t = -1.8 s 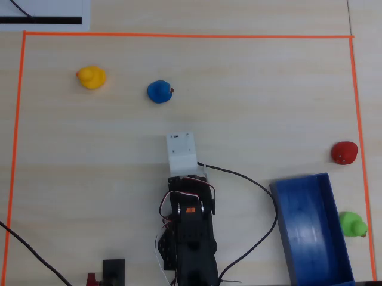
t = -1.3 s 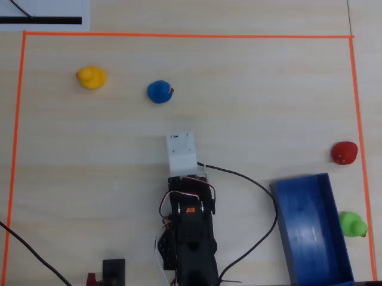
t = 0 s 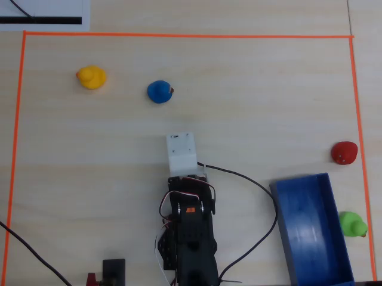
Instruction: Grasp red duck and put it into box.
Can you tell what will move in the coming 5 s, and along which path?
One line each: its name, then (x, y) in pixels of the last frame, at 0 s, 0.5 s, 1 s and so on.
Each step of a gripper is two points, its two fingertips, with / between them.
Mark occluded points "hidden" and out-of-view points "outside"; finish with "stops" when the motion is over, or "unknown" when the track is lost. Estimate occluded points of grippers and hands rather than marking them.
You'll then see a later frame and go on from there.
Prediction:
red duck: (344, 153) (344, 153) (344, 153) hidden (344, 153) hidden hidden (344, 153) (347, 152) (350, 150) (359, 144)
gripper: (187, 178)/(179, 178) (185, 169)/(185, 169) (219, 132)/(218, 131) (346, 121)/(338, 109) (364, 157)/(355, 139) (358, 158)/(349, 139) (348, 165)/(338, 146) (349, 164)/(339, 145) (352, 163)/(347, 154) (353, 156)/(351, 151) (360, 151)/(358, 145)

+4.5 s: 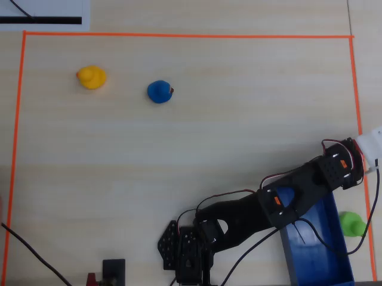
red duck: (350, 150) (359, 144) (325, 209) (322, 231) (319, 230) (317, 229) (300, 227) stops
gripper: (353, 156)/(351, 151) (360, 151)/(358, 145) (322, 216)/(321, 210) (319, 233)/(318, 227) (320, 237)/(319, 231) (317, 238)/(315, 230) (321, 239)/(316, 216) (351, 165)/(351, 159) (217, 138)/(217, 138) (187, 166)/(187, 166) (184, 173)/(184, 173)

